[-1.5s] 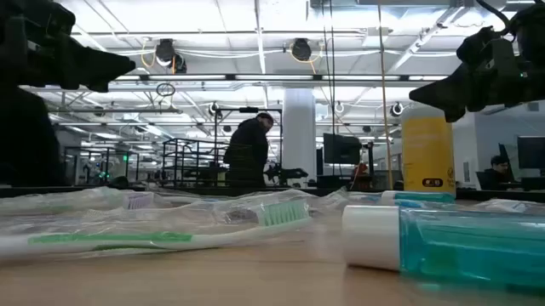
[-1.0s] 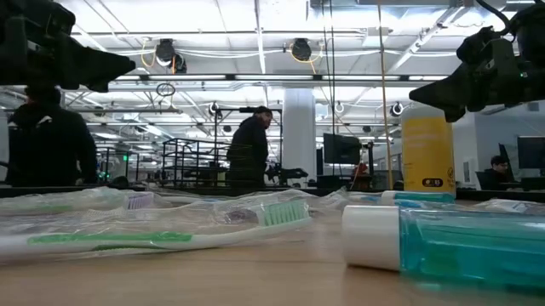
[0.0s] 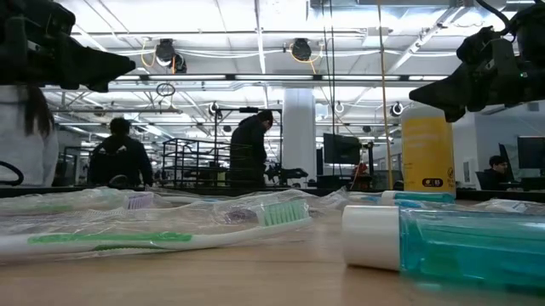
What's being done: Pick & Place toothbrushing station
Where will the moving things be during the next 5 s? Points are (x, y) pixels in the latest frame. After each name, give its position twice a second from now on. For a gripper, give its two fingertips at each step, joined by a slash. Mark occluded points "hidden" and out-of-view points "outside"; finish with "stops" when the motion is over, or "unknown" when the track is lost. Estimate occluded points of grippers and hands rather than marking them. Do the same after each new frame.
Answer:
robot's left gripper: (136, 65)/(130, 62) (136, 65)/(130, 62) (136, 65)/(130, 62) (136, 61)/(130, 54) (131, 14)/(125, 3) (137, 88)/(139, 81) (90, 150)/(98, 147) (77, 179)/(85, 180) (81, 192)/(91, 195) (79, 197)/(88, 200) (86, 208)/(89, 209)
robot's right gripper: (414, 107)/(414, 107) (414, 107)/(414, 107) (413, 100)/(413, 100) (411, 70)/(411, 70) (412, 52)/(412, 52) (410, 65)/(410, 65) (410, 74)/(410, 75) (410, 75)/(410, 75) (410, 75)/(410, 75) stops

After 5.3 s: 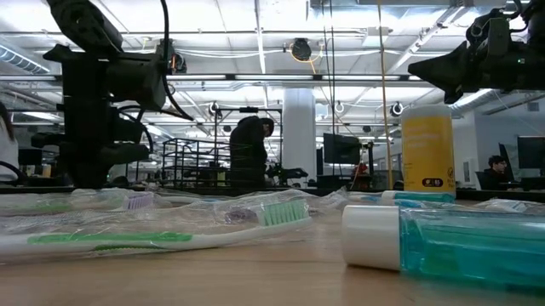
pink wrapped toothbrush: hidden (61, 164) (123, 110) (175, 70) (184, 81) (183, 103) (181, 124) (175, 133) (173, 136) (175, 139) (178, 141)
robot's left gripper: (87, 208)/(89, 209) (105, 170)/(105, 170) (158, 88)/(158, 88) (189, 38)/(189, 38) (195, 54)/(195, 54) (198, 79)/(198, 79) (194, 90)/(194, 90) (179, 98)/(179, 98) (178, 97)/(178, 97) (182, 112)/(182, 112) (178, 115)/(185, 115)

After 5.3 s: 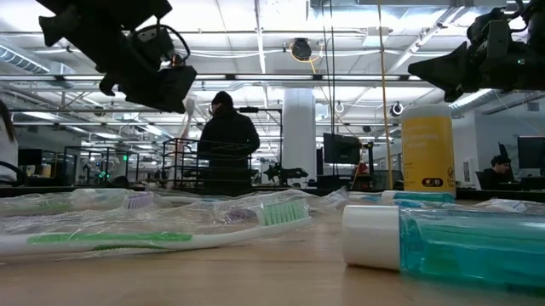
green wrapped toothbrush: (47, 205) (47, 205) (47, 205) (47, 205) (47, 205) (47, 205) (47, 205) (53, 202) (82, 183) (131, 147) (180, 112)
robot's left gripper: (175, 109)/(187, 110) (173, 89)/(184, 86) (169, 79)/(176, 73) (167, 77)/(171, 69) (148, 86)/(149, 75) (109, 148)/(109, 144) (97, 204)/(104, 208) (108, 209)/(111, 209) (142, 160)/(143, 160) (202, 34)/(203, 34) (227, 40)/(228, 40)
robot's right gripper: (410, 79)/(409, 80) (410, 71)/(410, 71) (400, 49)/(400, 50) (345, 69)/(344, 70) (305, 108)/(306, 111) (300, 104)/(302, 108) stops

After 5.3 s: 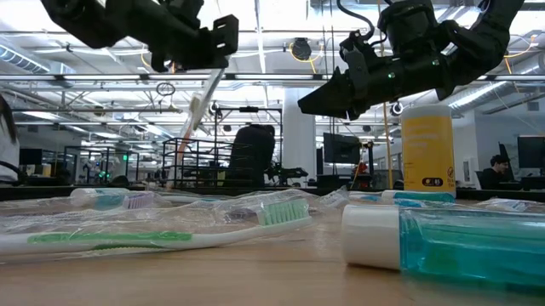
green wrapped toothbrush: (209, 90) (203, 95) (192, 116) (183, 107) (186, 108) (189, 109) (190, 119) (186, 141) stops
robot's left gripper: (228, 62)/(228, 62) (222, 68)/(223, 68) (211, 90)/(212, 90) (194, 77)/(197, 78) (188, 71)/(191, 71) (191, 72)/(193, 72) (198, 89)/(199, 89) (201, 114)/(206, 114) (194, 85)/(204, 85) (190, 49)/(198, 45) (153, 88)/(159, 82)

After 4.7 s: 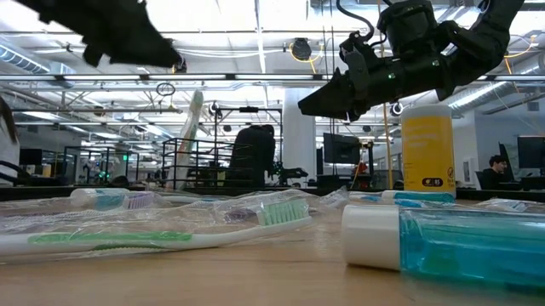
small blue mouthwash bottle: (106, 199) (106, 199) (106, 199) (106, 199) (106, 199) (106, 199) (108, 199) (108, 198) (106, 197) (102, 195) (118, 162)
robot's left gripper: (175, 63)/(182, 58) (143, 108)/(150, 102) (110, 170)/(120, 170) (92, 181)/(103, 181) (86, 184)/(99, 183) (83, 184)/(96, 183) (81, 207)/(95, 208) (80, 208)/(93, 210) (75, 205)/(88, 206) (76, 199)/(86, 200) (86, 157)/(94, 153)
robot's right gripper: (300, 105)/(303, 109) (299, 103)/(302, 107) (299, 101)/(302, 105) (299, 101)/(302, 105) (299, 102)/(302, 105) (299, 102)/(302, 105) (299, 102)/(302, 105) (299, 102)/(302, 105) (299, 102)/(302, 105) (299, 101)/(302, 105) (296, 78)/(295, 83)

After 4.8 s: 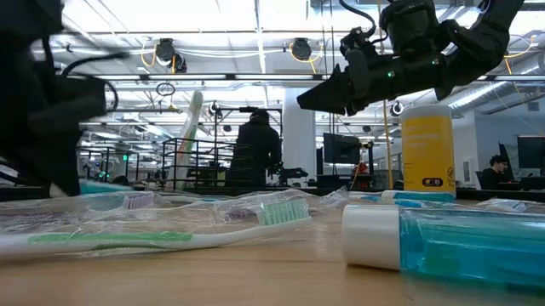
small blue mouthwash bottle: (94, 192) (155, 116) (205, 76) (216, 71) (218, 70) (220, 68) (221, 65) (221, 66) (221, 66) (226, 75) (244, 41)
robot's left gripper: (67, 194)/(75, 195) (125, 114)/(132, 107) (187, 75)/(191, 61) (194, 77)/(197, 64) (201, 68)/(205, 55) (202, 72)/(207, 51) (203, 71)/(206, 53) (203, 72)/(206, 55) (203, 75)/(205, 56) (209, 64)/(209, 37) (185, 12)/outside
robot's right gripper: (298, 99)/(301, 103) (288, 34)/(284, 36) (233, 51)/(228, 47) (232, 81)/(228, 75) (232, 83)/(229, 78) (232, 84)/(230, 80) (233, 85)/(230, 81) (233, 85)/(230, 82) (233, 85)/(230, 82) (233, 91)/(232, 87) (245, 61)/(244, 61)

